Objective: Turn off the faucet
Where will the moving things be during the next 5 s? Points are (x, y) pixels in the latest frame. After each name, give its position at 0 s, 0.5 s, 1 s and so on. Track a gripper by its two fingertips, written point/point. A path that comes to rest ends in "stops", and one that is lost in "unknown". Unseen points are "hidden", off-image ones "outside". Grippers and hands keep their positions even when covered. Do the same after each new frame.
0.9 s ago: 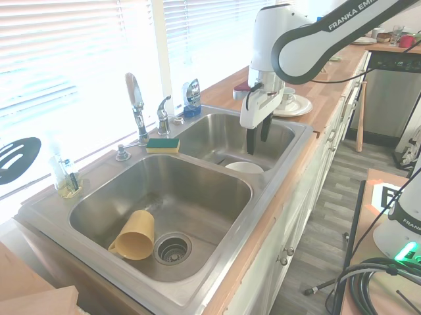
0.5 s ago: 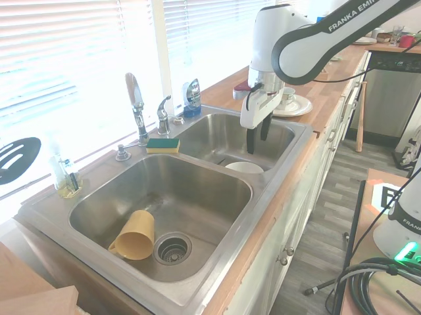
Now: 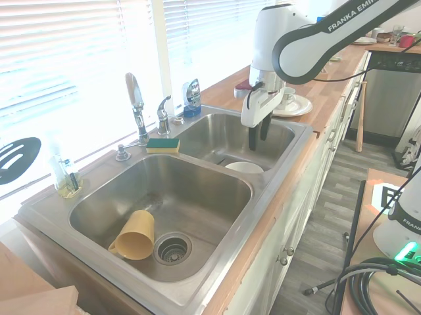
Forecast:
robot gripper: (253, 150)/(263, 140) (256, 148)/(262, 143) (235, 135)/(237, 133) (206, 115)/(208, 114) (181, 99)/(183, 98) (167, 96)/(169, 95) (164, 100)/(166, 99) (171, 108)/(173, 107) (189, 118)/(191, 117) (208, 128)/(210, 127) (237, 141)/(239, 140)

